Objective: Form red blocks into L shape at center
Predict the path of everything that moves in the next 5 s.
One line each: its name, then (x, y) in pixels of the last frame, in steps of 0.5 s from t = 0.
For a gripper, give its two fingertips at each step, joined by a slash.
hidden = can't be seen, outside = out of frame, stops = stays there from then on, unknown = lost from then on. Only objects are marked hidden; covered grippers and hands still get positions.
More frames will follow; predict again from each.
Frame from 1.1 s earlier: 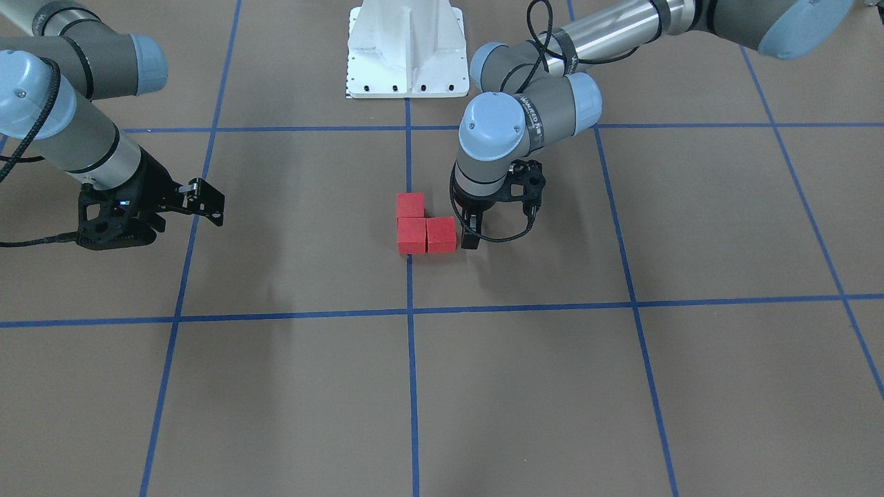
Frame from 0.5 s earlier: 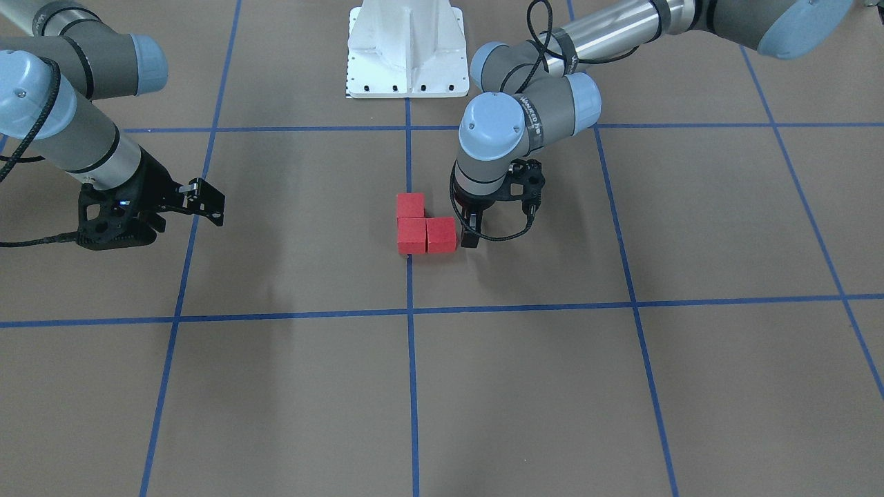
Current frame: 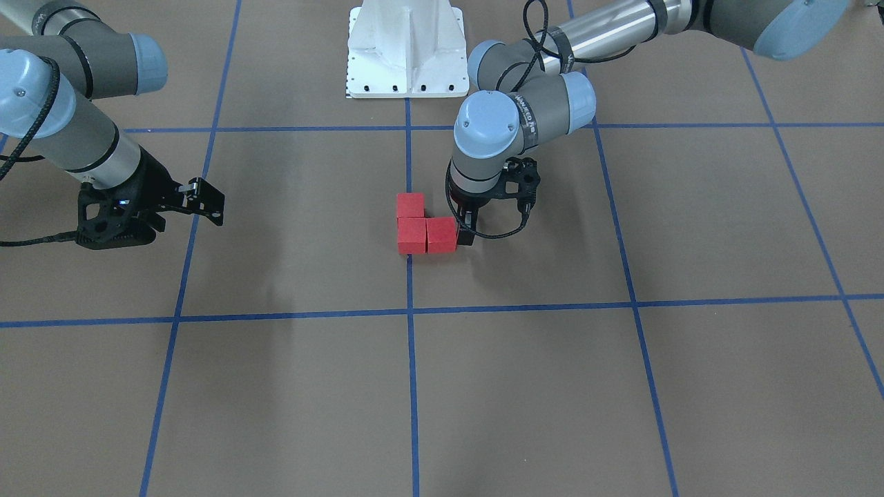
robot's left gripper: (465, 196)/(461, 238) (463, 193)/(459, 235) (461, 192)/(457, 234) (462, 193)/(458, 235) (472, 190)/(466, 232) (531, 173)/(520, 215) (648, 166)/(627, 202) (784, 166)/(750, 189) outside/(848, 197) outside outside
robot's right gripper: (219, 221)/(166, 227) (219, 220)/(166, 226) (219, 220)/(166, 226) (219, 221)/(166, 227) (219, 221)/(166, 227) (207, 225)/(153, 230) (124, 243)/(66, 245) (15, 237)/outside outside outside outside

